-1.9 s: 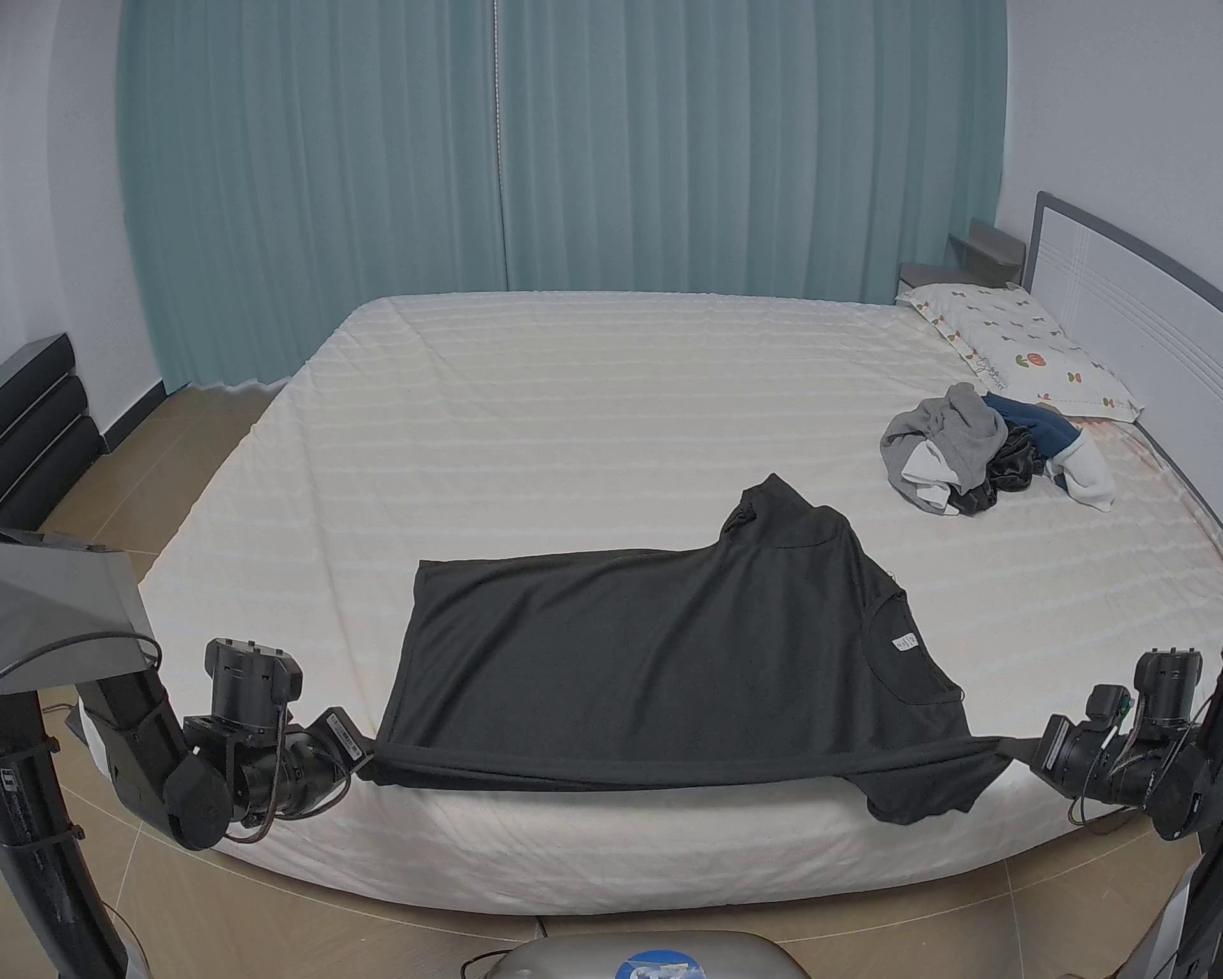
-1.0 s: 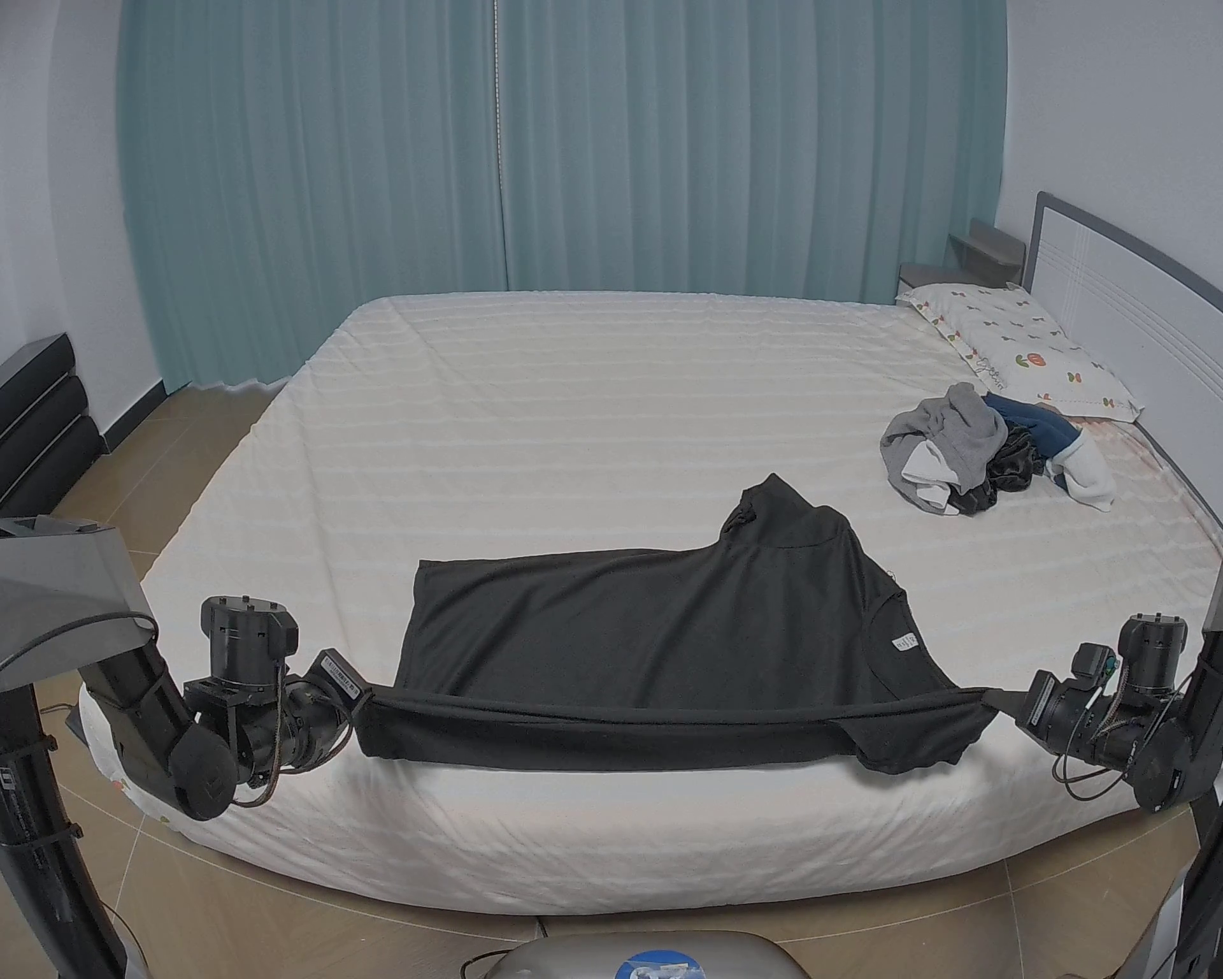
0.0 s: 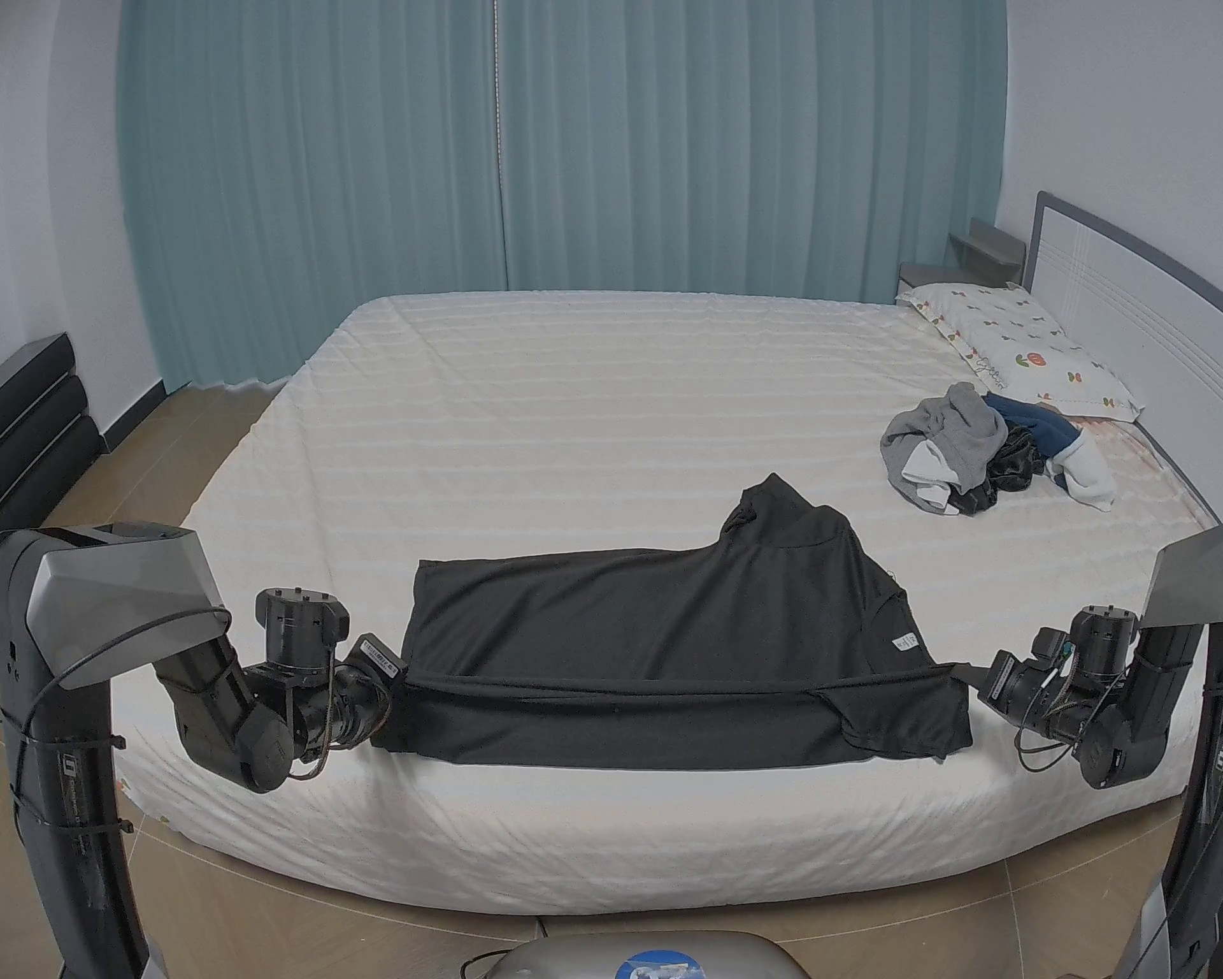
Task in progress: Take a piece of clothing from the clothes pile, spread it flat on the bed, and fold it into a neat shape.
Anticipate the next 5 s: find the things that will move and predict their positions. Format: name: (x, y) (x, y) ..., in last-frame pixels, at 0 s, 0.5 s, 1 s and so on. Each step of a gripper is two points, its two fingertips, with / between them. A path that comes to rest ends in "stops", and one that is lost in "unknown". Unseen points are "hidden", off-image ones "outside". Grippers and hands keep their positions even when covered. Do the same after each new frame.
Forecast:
black T-shirt: (697, 650) (697, 650) (697, 650) (697, 650) (697, 650) (701, 679) (702, 686) (703, 694) stops
robot's left gripper: (394, 674)/(397, 670) (400, 678)/(402, 674) (398, 681)/(405, 672) (380, 708)/(423, 644) (352, 695)/(386, 623) (371, 680)/(405, 604) (417, 760)/(467, 691) (427, 769)/(482, 705) (428, 773)/(491, 716) (420, 713)/(471, 646) (381, 688)/(407, 609)
robot's right gripper: (960, 663)/(962, 665) (946, 657)/(948, 659) (939, 661)/(941, 663) (923, 639)/(960, 673) (971, 595)/(1004, 637) (987, 623)/(1006, 684) (966, 668)/(985, 728) (950, 688)/(971, 747) stops

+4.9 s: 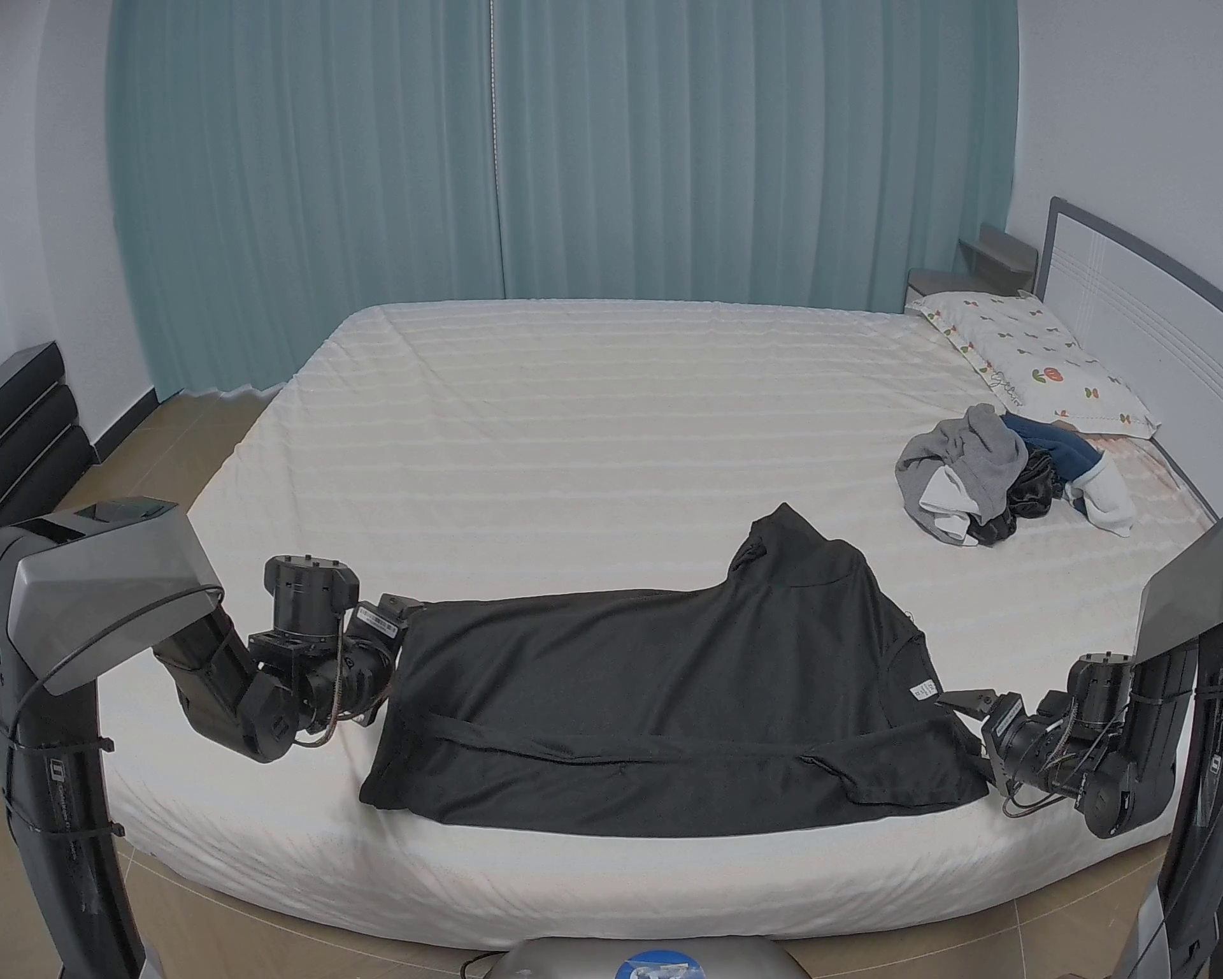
robot's left gripper: (391, 686)/(421, 607) (363, 699)/(390, 620) (386, 711)/(438, 652) (393, 716)/(453, 666) (405, 700)/(409, 697) (399, 701)/(402, 697) (401, 704)/(405, 701) stops
robot's right gripper: (946, 692)/(968, 750) (957, 693)/(978, 754) (959, 681)/(980, 742) (954, 674)/(976, 734) (967, 650)/(993, 706) (943, 646)/(979, 689) (915, 683)/(954, 712) (907, 689)/(947, 711) (910, 693)/(950, 713) (933, 707)/(935, 708) (948, 670)/(951, 672)

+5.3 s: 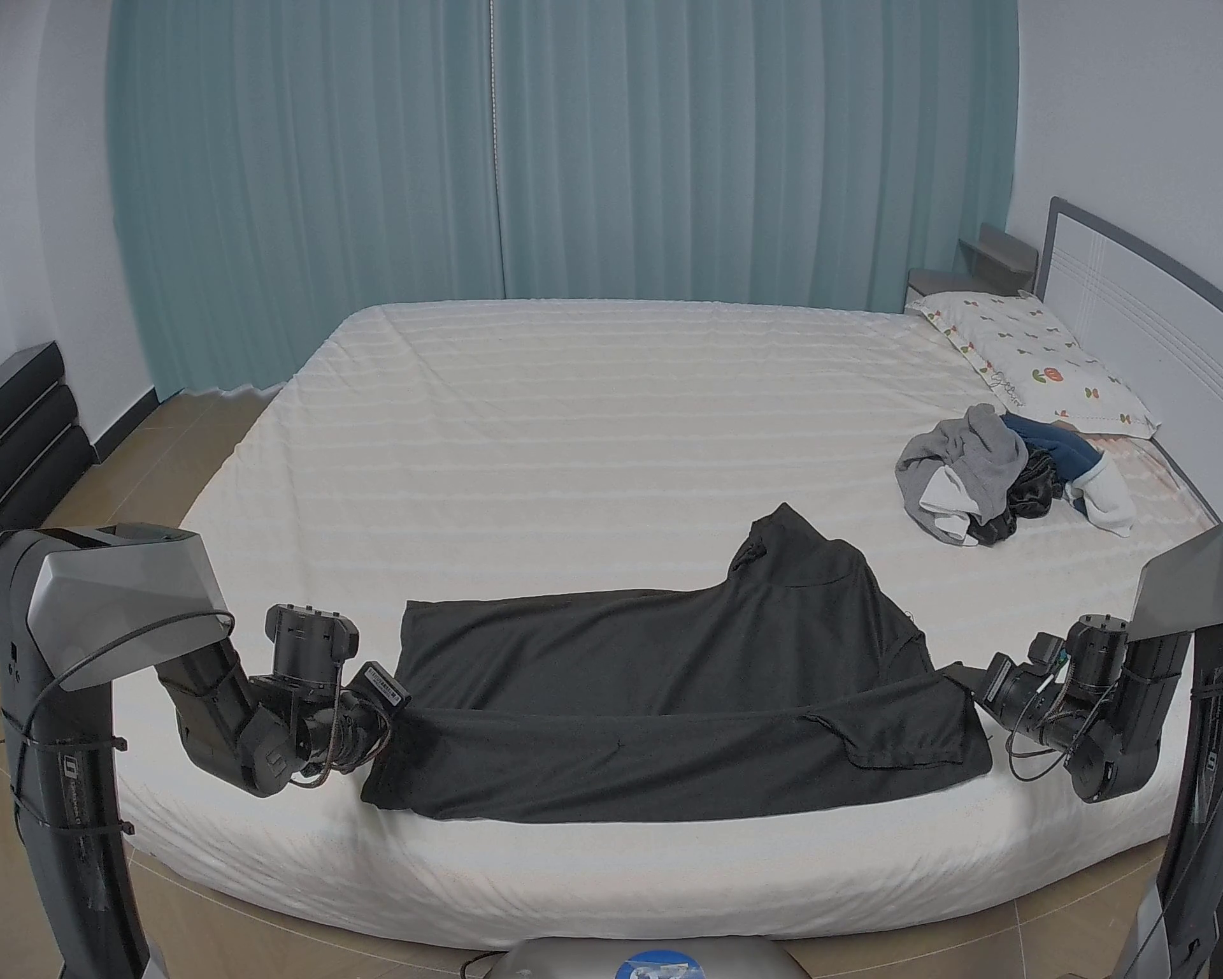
black T-shirt: (699, 692) (699, 691) (699, 690) (699, 688) (699, 689) (699, 690) (699, 690) (701, 707) (694, 716) (683, 719) (677, 723)
robot's left gripper: (393, 708)/(396, 704) (387, 695)/(389, 691) (363, 681)/(367, 677) (368, 680)/(371, 676) (388, 692)/(391, 689) (391, 704)/(397, 697) (370, 736)/(419, 675) (369, 733)/(415, 666) (369, 740)/(415, 674) (364, 728)/(410, 660) (335, 645)/(383, 581)
robot's right gripper: (954, 662)/(956, 664) (956, 661)/(958, 663) (975, 653)/(976, 655) (976, 651)/(977, 653) (955, 658)/(957, 660) (940, 674)/(943, 677) (937, 645)/(968, 686) (950, 628)/(975, 675) (950, 630)/(975, 677) (948, 630)/(973, 678) (943, 637)/(963, 690)

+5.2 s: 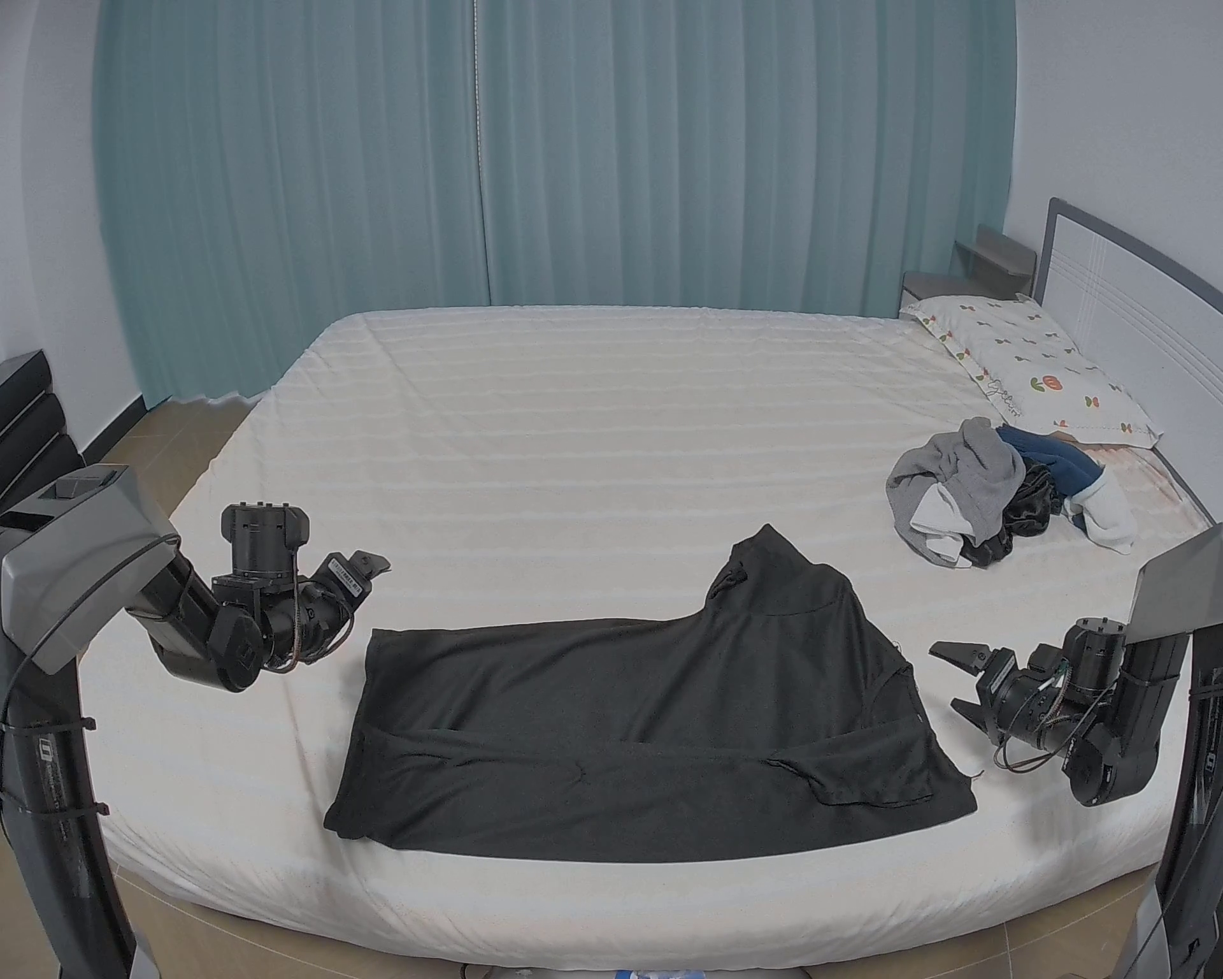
robot's left gripper: (338, 625)/(387, 566) (366, 638)/(415, 588) (363, 637)/(411, 589) (366, 643)/(412, 599) (383, 623)/(386, 620) (370, 609)/(373, 606) (367, 612)/(370, 608) (365, 614)/(368, 610) (365, 615)/(368, 611) (359, 604)/(361, 600) (348, 589)/(350, 586)
robot's right gripper: (939, 641)/(958, 694) (927, 655)/(947, 706) (924, 657)/(945, 709) (924, 657)/(945, 709) (924, 656)/(945, 708) (924, 636)/(948, 687) (882, 572)/(921, 618) (829, 545)/(879, 581) (845, 584)/(853, 589) (870, 562)/(873, 564) (874, 535)/(876, 537)

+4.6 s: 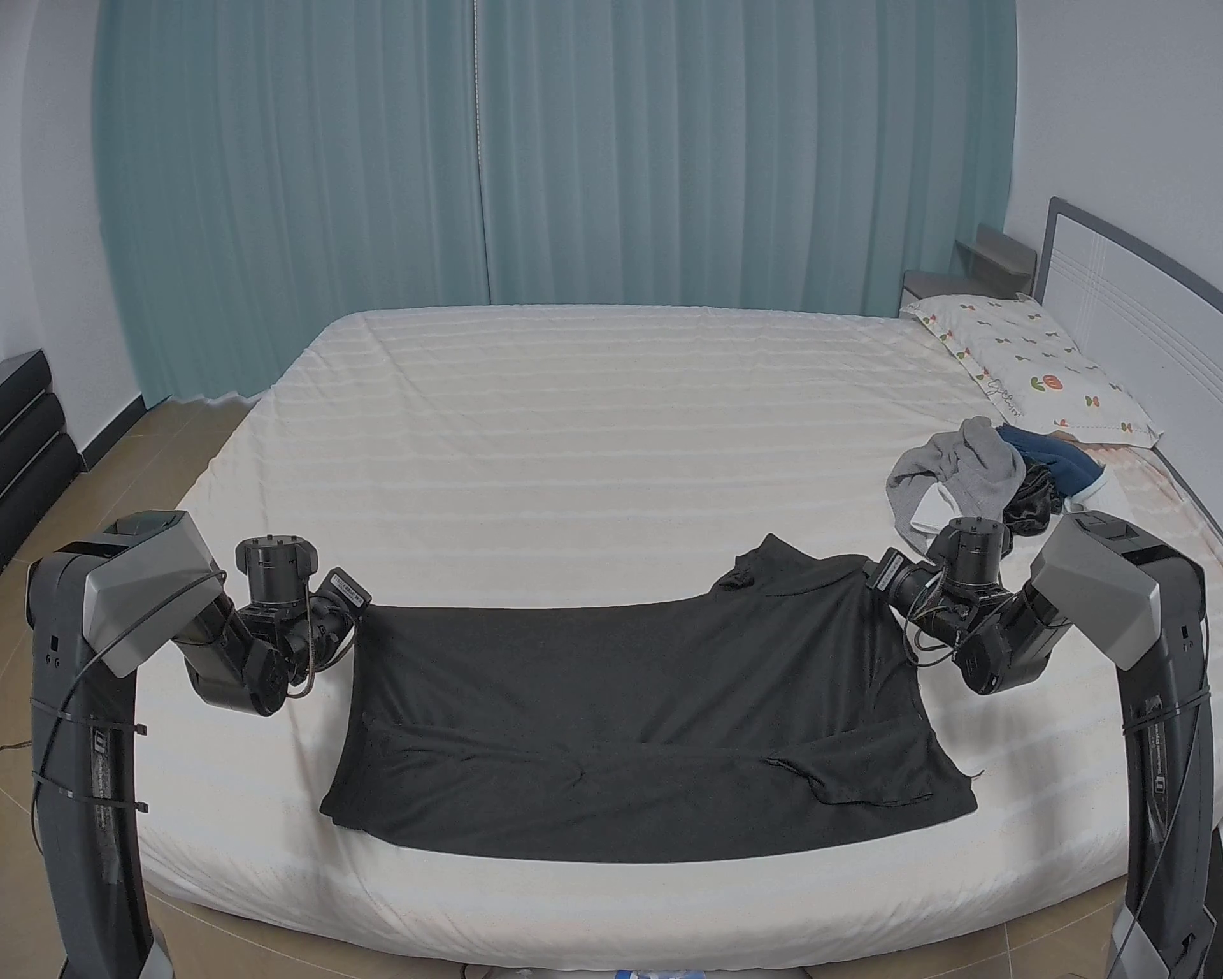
black T-shirt: (669, 717) (667, 711) (667, 717) (663, 717) (659, 711) (659, 717) (658, 717) (658, 717) (657, 717) (659, 731) (665, 750)
robot's left gripper: (355, 601)/(358, 598) (347, 588)/(349, 585) (347, 595)/(349, 592) (334, 591)/(337, 587) (336, 577)/(338, 573) (338, 588)/(341, 585) (330, 600)/(333, 598) (327, 615)/(331, 612) (338, 573)/(341, 570) (336, 617)/(339, 614) (345, 702)/(348, 700)
robot's right gripper: (872, 559)/(874, 561) (874, 536)/(877, 538) (876, 557)/(878, 560) (879, 570)/(881, 572) (891, 560)/(893, 562) (892, 569)/(894, 571) (902, 617)/(904, 619) (914, 618)/(916, 620) (899, 562)/(901, 564) (901, 608)/(904, 610) (914, 672)/(916, 673)

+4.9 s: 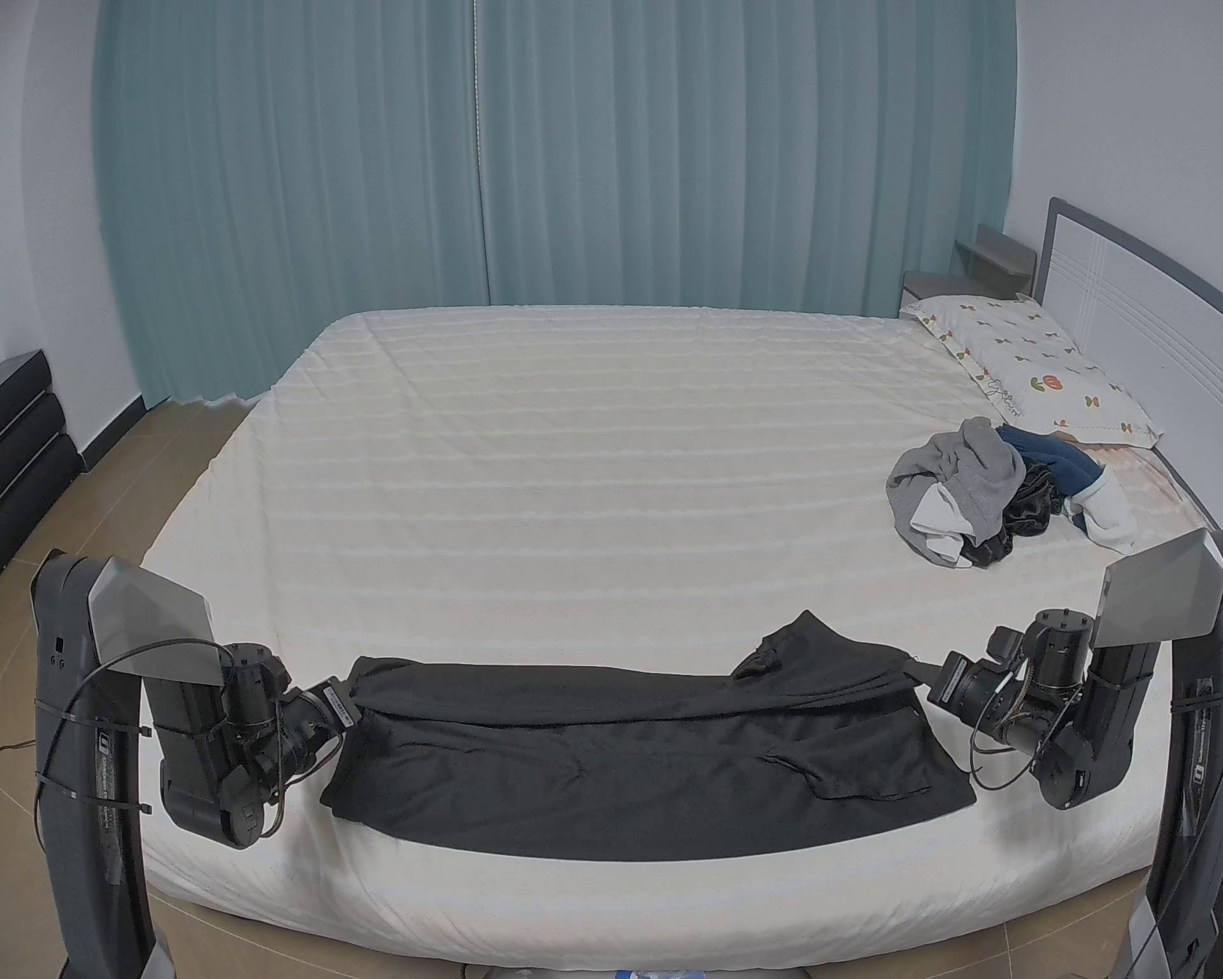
black T-shirt: (665, 748) (667, 757) (661, 749) (656, 741) (653, 732) (652, 719) (654, 702) (665, 735) stops
robot's left gripper: (341, 685)/(345, 683) (340, 718)/(343, 716) (327, 678)/(330, 676) (336, 607)/(338, 603) (332, 652)/(335, 649) (340, 577)/(343, 574) (342, 558)/(345, 555) (342, 636)/(345, 634) (344, 686)/(347, 684) (306, 693)/(364, 659) (322, 655)/(374, 608)
robot's right gripper: (913, 657)/(915, 658) (919, 705)/(922, 706) (928, 676)/(930, 678) (932, 612)/(934, 614) (928, 660)/(930, 662) (923, 568)/(925, 570) (909, 573)/(911, 575) (916, 658)/(919, 660) (916, 711)/(920, 713) (918, 667)/(961, 698) (928, 632)/(960, 676)

